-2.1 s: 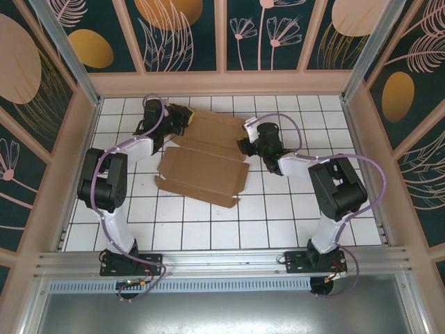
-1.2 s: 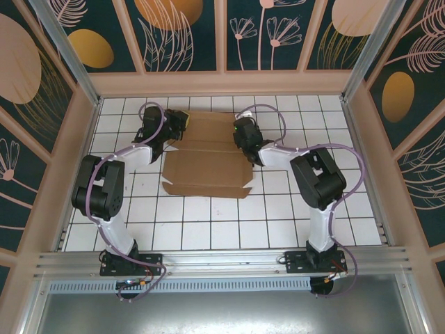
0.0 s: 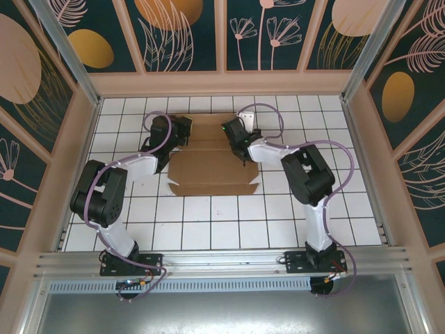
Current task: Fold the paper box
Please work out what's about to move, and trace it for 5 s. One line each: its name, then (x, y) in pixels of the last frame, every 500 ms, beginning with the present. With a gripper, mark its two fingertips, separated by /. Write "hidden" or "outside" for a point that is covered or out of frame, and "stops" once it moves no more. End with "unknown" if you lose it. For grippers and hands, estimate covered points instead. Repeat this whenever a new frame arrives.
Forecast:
robot's left gripper: (191, 121)/(191, 121) (194, 122)/(194, 122) (193, 121)/(193, 121) (193, 121)/(193, 121) (190, 140)/(195, 123) (166, 128)/(178, 117) (175, 132)/(188, 122) (184, 127)/(190, 121) (178, 126)/(187, 117) (177, 142)/(184, 139) (182, 147)/(189, 144)
robot's right gripper: (242, 131)/(255, 132) (249, 127)/(268, 124) (245, 144)/(260, 137) (248, 134)/(252, 132) (252, 132)/(253, 132) (256, 134)/(257, 134) (255, 135)/(257, 134) (253, 135)/(254, 134) (256, 132)/(256, 132) stops

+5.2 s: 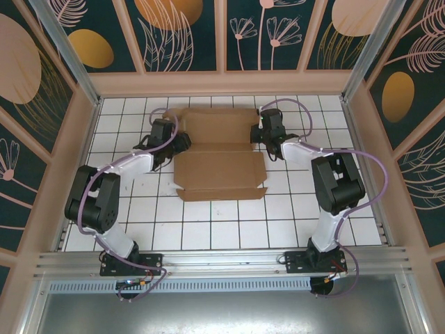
brown cardboard box: (218, 154) (217, 155) (216, 156) (218, 158) (218, 157) (219, 158) (221, 159) (223, 159) (225, 160) (223, 159) (221, 158)
robot's left gripper: (176, 144)/(186, 140) (172, 144)/(181, 139) (184, 141)/(191, 137) (189, 149)/(196, 143) (166, 132)/(177, 128) (132, 142)/(142, 136) (157, 146)/(168, 142) (169, 142)/(181, 140) (175, 142)/(185, 142) (178, 146)/(189, 146) (178, 144)/(191, 147)

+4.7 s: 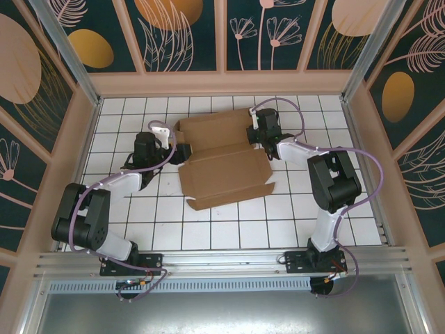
robot's left gripper: (177, 145)/(190, 146) (177, 146)/(190, 147) (172, 143)/(186, 144) (172, 144)/(186, 144) (171, 143)/(185, 143) (172, 140)/(186, 141) (167, 132)/(183, 135) (146, 133)/(151, 132) (162, 140)/(169, 139) (170, 142)/(180, 141) (174, 140)/(185, 140)

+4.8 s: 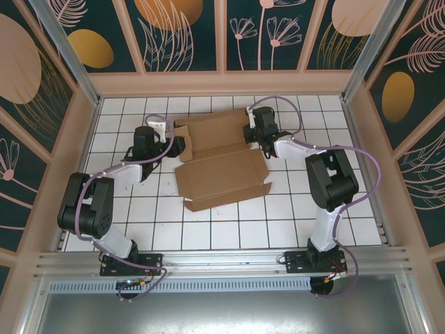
brown cardboard box: (218, 159) (216, 159) (209, 161) (208, 162) (210, 163) (215, 162) stops
robot's left gripper: (173, 140)/(183, 140) (173, 137)/(179, 137) (171, 134)/(172, 134) (170, 134)/(171, 134) (166, 136)/(173, 135) (160, 138)/(175, 136) (162, 115)/(179, 111) (167, 127)/(182, 122) (169, 128)/(181, 123) stops
robot's right gripper: (249, 128)/(250, 128) (248, 131)/(249, 130) (247, 135)/(247, 135) (247, 136)/(247, 136) (248, 138)/(248, 138) (254, 139)/(254, 139) (255, 140)/(256, 140) (254, 140)/(256, 140) (246, 146)/(264, 144) (251, 123)/(267, 120) (250, 127)/(259, 127)

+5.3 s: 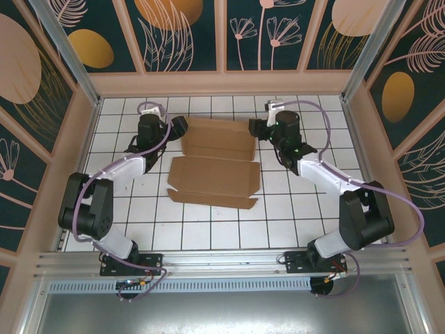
brown cardboard box: (216, 162) (216, 162) (218, 152) (225, 144) (218, 147) (209, 149) (199, 145) (194, 143) (193, 142) (190, 140) (188, 135)
robot's left gripper: (167, 126)/(182, 120) (148, 123)/(164, 117) (147, 138)/(163, 132) (147, 136)/(162, 130) (138, 135)/(155, 127) (141, 147)/(158, 139) (147, 141)/(160, 136) (160, 140)/(169, 137) (159, 127)/(168, 125) (166, 136)/(175, 133) (160, 135)/(170, 131)
robot's right gripper: (253, 120)/(267, 118) (221, 128)/(237, 113) (225, 123)/(232, 115) (250, 130)/(256, 129) (223, 158)/(237, 163) (214, 152)/(229, 151) (177, 143)/(191, 140) (172, 142)/(186, 138) (169, 138)/(182, 134) (179, 138)/(191, 135) (209, 126)/(222, 122)

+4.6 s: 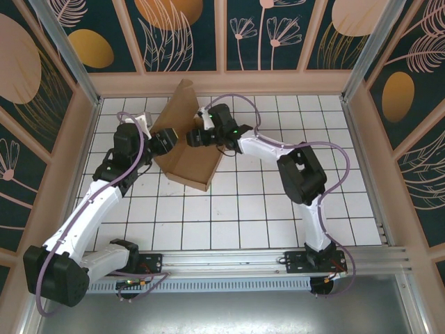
brown cardboard box: (190, 139) (187, 133) (185, 128) (190, 133) (201, 145) (203, 146) (209, 147) (212, 146) (211, 145) (210, 143) (209, 142)
robot's left gripper: (164, 136)/(173, 132) (161, 137)/(171, 133) (163, 139)/(173, 135) (163, 138)/(174, 134) (169, 137)/(180, 133) (170, 137)/(180, 133) (170, 137)/(181, 133) (148, 134)/(165, 132) (145, 144)/(160, 142) (160, 136)/(165, 136) (166, 133)/(167, 133)
robot's right gripper: (188, 138)/(200, 136) (209, 127)/(223, 121) (210, 124)/(218, 119) (223, 139)/(227, 137) (234, 161)/(244, 157) (231, 154)/(239, 151) (242, 152)/(244, 152) (244, 156)/(251, 154) (240, 149)/(250, 148) (237, 133)/(244, 132) (236, 126)/(244, 122)

